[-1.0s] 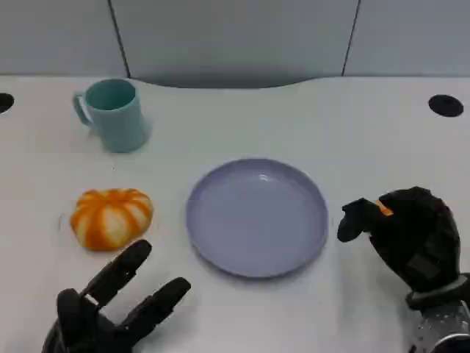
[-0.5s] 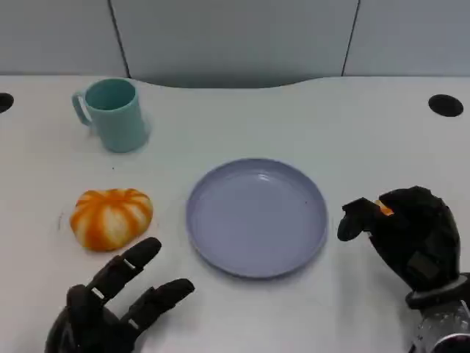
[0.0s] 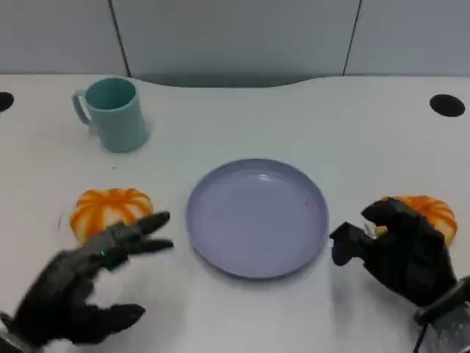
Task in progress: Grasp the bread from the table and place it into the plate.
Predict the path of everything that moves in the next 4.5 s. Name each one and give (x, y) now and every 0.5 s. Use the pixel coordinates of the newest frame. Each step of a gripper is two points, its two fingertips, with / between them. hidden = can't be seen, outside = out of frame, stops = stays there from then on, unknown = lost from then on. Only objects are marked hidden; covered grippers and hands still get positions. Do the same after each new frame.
orange striped bread roll: (112, 218) (111, 217) (110, 214) (109, 210) (160, 143) (222, 138) (253, 190) (269, 222) stops
left gripper: (142, 311)/(167, 215) (127, 266)/(139, 178) (108, 245)/(120, 187) (105, 235)/(114, 189) (162, 175)/(165, 123) (221, 175)/(230, 117) (225, 207)/(236, 140) (180, 209)/(187, 129) (122, 237)/(158, 164) (64, 264)/(130, 199)
right gripper: (339, 262)/(364, 213) (347, 256)/(377, 212) (348, 254)/(383, 213) (353, 244)/(390, 205) (351, 237)/(387, 194) (337, 226)/(373, 181) (326, 214)/(361, 169) (319, 214)/(353, 170) (325, 223)/(357, 183) (332, 232)/(360, 195)

